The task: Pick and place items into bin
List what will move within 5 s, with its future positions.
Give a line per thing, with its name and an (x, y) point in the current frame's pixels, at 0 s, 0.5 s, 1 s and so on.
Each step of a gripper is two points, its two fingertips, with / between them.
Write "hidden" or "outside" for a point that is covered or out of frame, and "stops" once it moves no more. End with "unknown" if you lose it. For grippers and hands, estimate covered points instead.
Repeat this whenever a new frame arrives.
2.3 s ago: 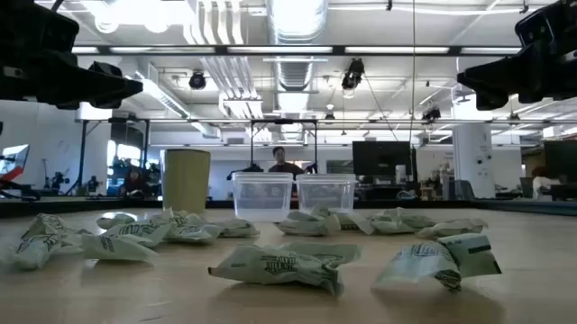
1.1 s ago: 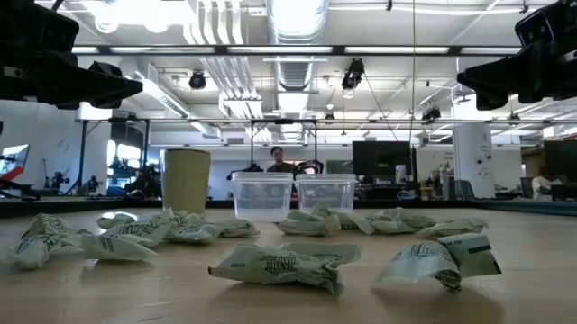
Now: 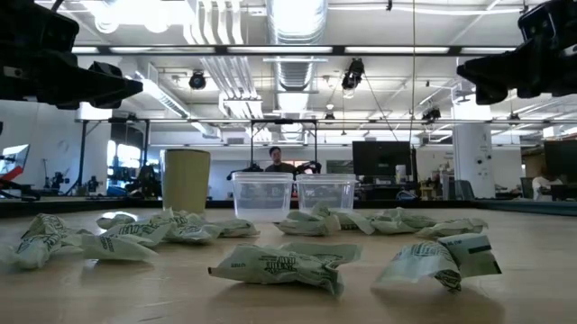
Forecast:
pale green wrapped candy: (177, 219) (177, 219) (177, 219) (177, 219) (177, 219) (177, 219) (177, 219) (177, 218) (179, 218) (189, 201) (218, 142)
robot's left gripper: (138, 101)/(123, 100) (138, 101)/(123, 100) (143, 97)/(132, 97) (146, 74)/(136, 71) (156, 113)/(150, 112) (169, 143)/(165, 142) (176, 178)/(172, 180) (175, 212)/(170, 218) (172, 219)/(170, 222) (185, 206)/(185, 206) (215, 134)/(215, 134)
robot's right gripper: (462, 67)/(457, 70) (466, 19)/(461, 23) (468, 11)/(463, 15) (467, 15)/(462, 19) (465, 22)/(460, 27) (461, 33)/(456, 40) (458, 43)/(453, 48) (458, 41)/(453, 46) (457, 43)/(452, 49) (452, 56)/(447, 61) (449, 55)/(445, 60)

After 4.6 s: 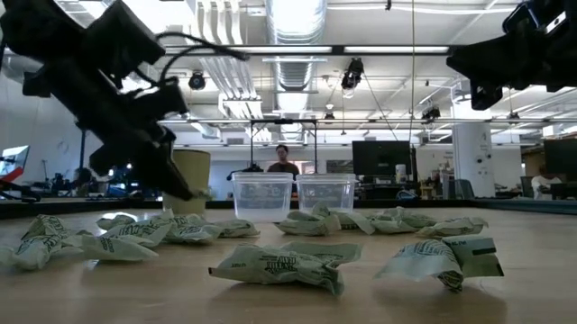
pale green wrapped candy: (192, 196) (225, 129) (250, 156) (263, 214) stops
robot's left gripper: (190, 193)/(190, 193) (222, 133)/(222, 133) (247, 152)/(247, 152) (250, 150)/(250, 154) (223, 130)/(220, 133) (195, 106)/(188, 105) (183, 112)/(176, 111) stops
robot's right gripper: (450, 57)/(446, 62) (448, 53)/(444, 59) (447, 54)/(443, 59) (446, 56)/(443, 62) (441, 123)/(438, 128) (414, 171)/(411, 173) (394, 194)/(391, 195) (400, 210)/(395, 210) (402, 213)/(398, 213) (403, 213)/(399, 213) (406, 230)/(403, 230)

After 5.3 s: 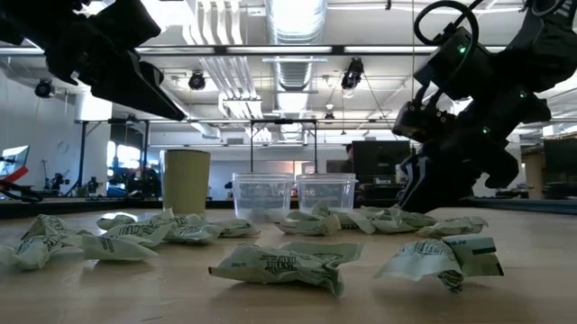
pale green wrapped candy: (382, 213) (387, 194) (372, 159) (328, 152) (320, 177) (323, 212) stops
robot's left gripper: (181, 116)/(174, 114) (181, 116)/(174, 115) (181, 116)/(174, 115) (181, 117)/(173, 116) (180, 118)/(173, 116) (147, 140)/(128, 134) (123, 210)/(99, 212) (134, 218)/(110, 222) (140, 215)/(116, 221) (136, 216)/(123, 219) (128, 222)/(121, 224)
robot's right gripper: (400, 223)/(397, 223) (397, 206)/(397, 206) (379, 151)/(379, 151) (334, 159)/(334, 159) (335, 162)/(335, 162) (335, 135)/(336, 132) (343, 102)/(341, 101) stops

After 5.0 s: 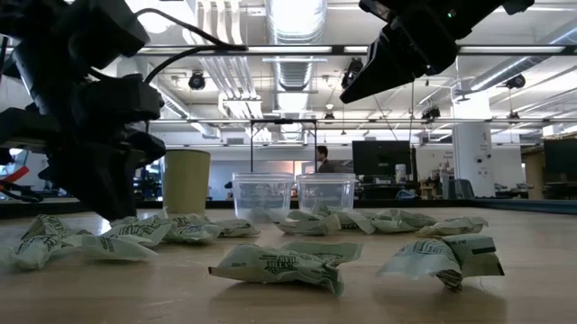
pale green wrapped candy: (124, 221) (126, 221) (138, 207) (198, 152) (243, 136) (261, 172) (259, 213) stops
robot's left gripper: (128, 222)/(121, 224) (127, 225)/(120, 227) (140, 214)/(140, 214) (212, 135)/(212, 135) (248, 146)/(248, 146) (262, 158)/(262, 159) (249, 150)/(248, 157) (199, 122)/(194, 126) (188, 114)/(184, 116) stops
robot's right gripper: (343, 101)/(342, 101) (343, 101)/(342, 101) (343, 101)/(342, 101) (343, 101)/(342, 101) (342, 100)/(342, 100) (343, 101)/(342, 101) (356, 114)/(355, 115) (398, 186)/(394, 186) (410, 206)/(406, 207) (409, 215)/(405, 215) (407, 213)/(399, 211)

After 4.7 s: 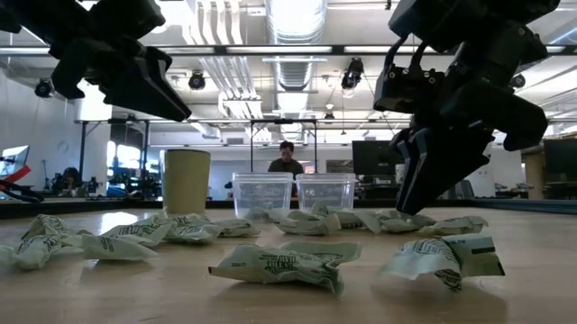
pale green wrapped candy: (413, 221) (413, 221) (413, 221) (416, 221) (418, 219) (396, 198) (359, 162) (328, 139) (327, 169) (334, 206) (334, 206)
robot's left gripper: (188, 114)/(184, 117) (188, 114)/(184, 117) (188, 115)/(184, 117) (188, 115)/(184, 117) (188, 115)/(183, 117) (188, 115)/(184, 117) (188, 114)/(184, 117) (188, 116)/(183, 118) (188, 115)/(183, 118) (176, 124)/(169, 126) (96, 183)/(77, 180)
robot's right gripper: (407, 213)/(401, 212) (407, 213)/(400, 211) (411, 218)/(405, 216) (412, 222)/(409, 220) (415, 226)/(413, 225) (406, 197)/(406, 197) (353, 146)/(353, 146) (323, 146)/(323, 146) (323, 162)/(324, 160) (323, 153)/(325, 148) (334, 101)/(333, 99)

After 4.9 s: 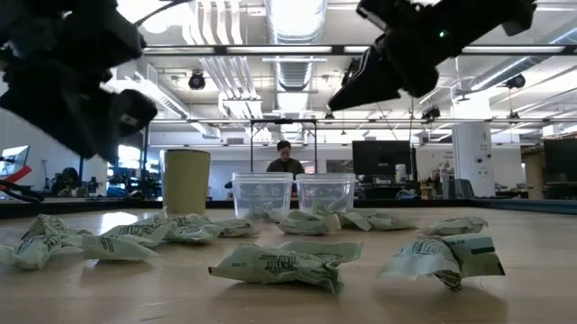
pale green wrapped candy: (52, 229) (53, 229) (55, 230) (82, 211) (126, 179) (180, 157) (239, 142) (258, 159) (262, 187) (265, 209) (265, 209)
robot's left gripper: (109, 163)/(91, 160) (66, 214)/(43, 212) (55, 239)/(29, 240) (54, 234)/(44, 235) (98, 203)/(96, 203) (206, 125)/(205, 125) (246, 140)/(246, 140) (262, 161)/(261, 161) (263, 157)/(263, 162) (251, 135)/(248, 143) (190, 106)/(180, 109)
robot's right gripper: (331, 108)/(331, 105) (338, 85)/(337, 84) (339, 87)/(338, 86) (339, 87)/(339, 87) (339, 87)/(339, 87) (339, 87)/(339, 87) (339, 87)/(339, 87) (339, 88)/(339, 87) (339, 88)/(339, 87) (361, 110)/(359, 112) (412, 150)/(406, 153)

